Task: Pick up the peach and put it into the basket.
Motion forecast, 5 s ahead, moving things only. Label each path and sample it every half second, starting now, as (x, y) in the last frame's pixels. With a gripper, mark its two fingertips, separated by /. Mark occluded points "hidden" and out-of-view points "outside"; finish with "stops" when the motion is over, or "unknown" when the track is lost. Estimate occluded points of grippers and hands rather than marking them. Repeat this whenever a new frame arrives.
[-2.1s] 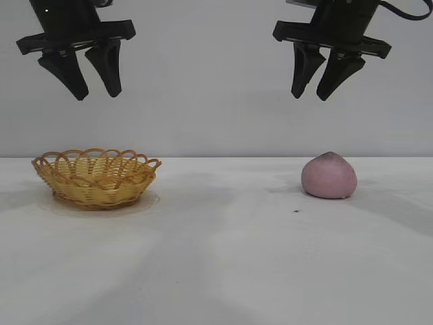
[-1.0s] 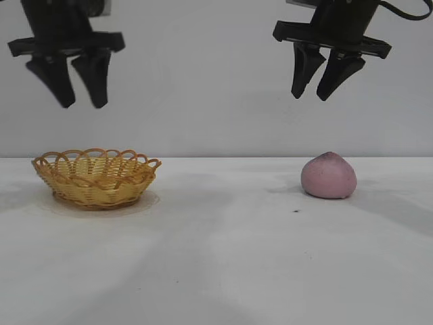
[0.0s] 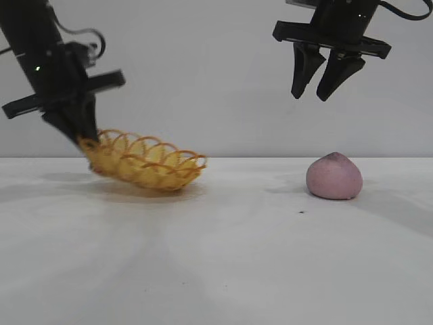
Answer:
yellow wicker basket: (142, 162) (204, 180) (216, 193) stops
pink peach: (329, 177) (329, 177) (329, 177) (329, 177) (329, 177) (329, 177) (329, 177) (329, 177) (329, 177) (328, 174) (293, 117)
robot's left gripper: (102, 154)/(102, 154) (148, 189)/(148, 189) (150, 203)/(165, 194) (127, 179)/(160, 163) outside outside outside stops
robot's right gripper: (297, 103)/(313, 105) (298, 104)/(313, 106) (298, 105)/(314, 107) (298, 105)/(314, 108) (299, 106)/(315, 109) (298, 116)/(314, 118) (294, 115)/(311, 118) (295, 117)/(312, 120) (304, 124)/(321, 127) (315, 168)/(332, 170) (288, 98)/(288, 98)

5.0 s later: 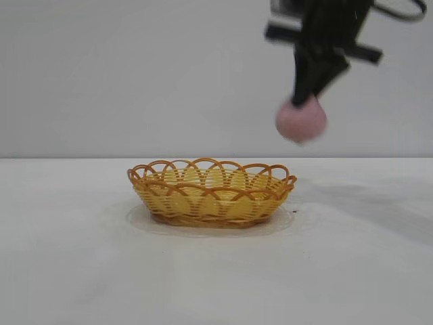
pink peach: (301, 119) (216, 111) (201, 174) (200, 183) stops
robot's right gripper: (296, 113)/(296, 113) (201, 108)/(201, 108) (197, 169)/(207, 170) (193, 130)/(216, 135) (339, 127)/(362, 127) (409, 135)/outside outside outside stops

